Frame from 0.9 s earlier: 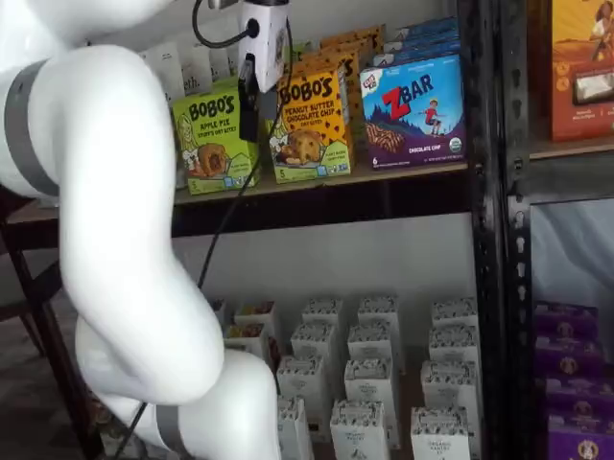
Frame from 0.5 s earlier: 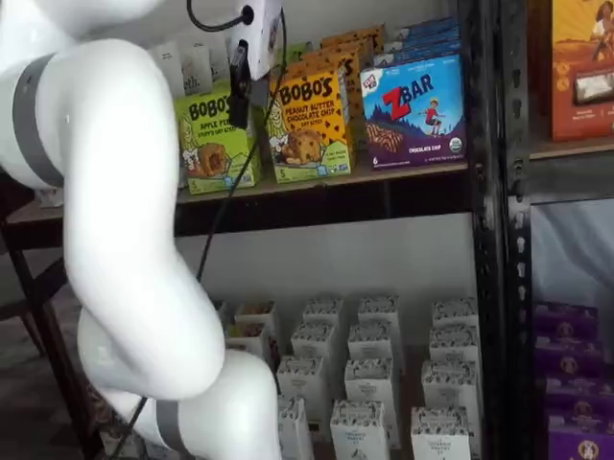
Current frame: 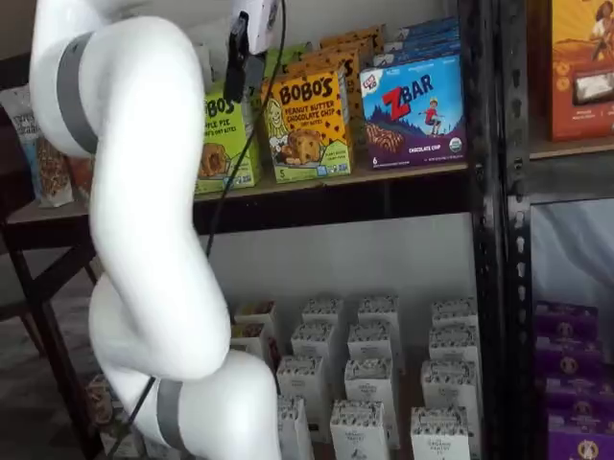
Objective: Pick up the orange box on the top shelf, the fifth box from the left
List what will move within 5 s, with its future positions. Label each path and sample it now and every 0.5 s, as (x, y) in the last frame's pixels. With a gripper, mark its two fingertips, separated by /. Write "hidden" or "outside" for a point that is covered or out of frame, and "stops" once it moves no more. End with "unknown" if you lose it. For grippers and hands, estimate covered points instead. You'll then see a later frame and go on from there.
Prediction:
gripper: (236, 96)/(254, 85) (241, 76)/(258, 67) (245, 71)/(264, 48) (261, 84)/(279, 52) (272, 99)/(287, 62) (278, 114)/(292, 79) (278, 120)/(292, 90) (276, 119)/(291, 90) (280, 118)/(294, 91) (281, 119)/(294, 93) (282, 117)/(291, 98)

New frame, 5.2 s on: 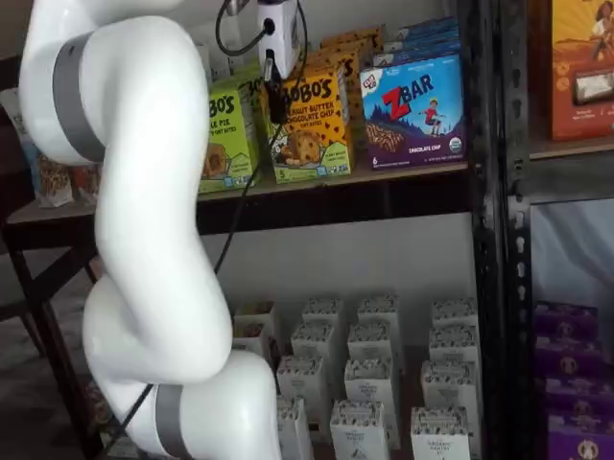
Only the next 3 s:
orange Bobo's peanut butter chocolate chip box: (308, 126) (308, 126) (308, 125) (306, 125) (298, 125) (291, 125) (285, 125)
gripper: (282, 117)/(292, 98) (282, 117)/(292, 98) (281, 117)/(291, 98) (283, 116)/(289, 103) (282, 115)/(288, 103) (270, 111)/(276, 100) (257, 114)/(265, 102)

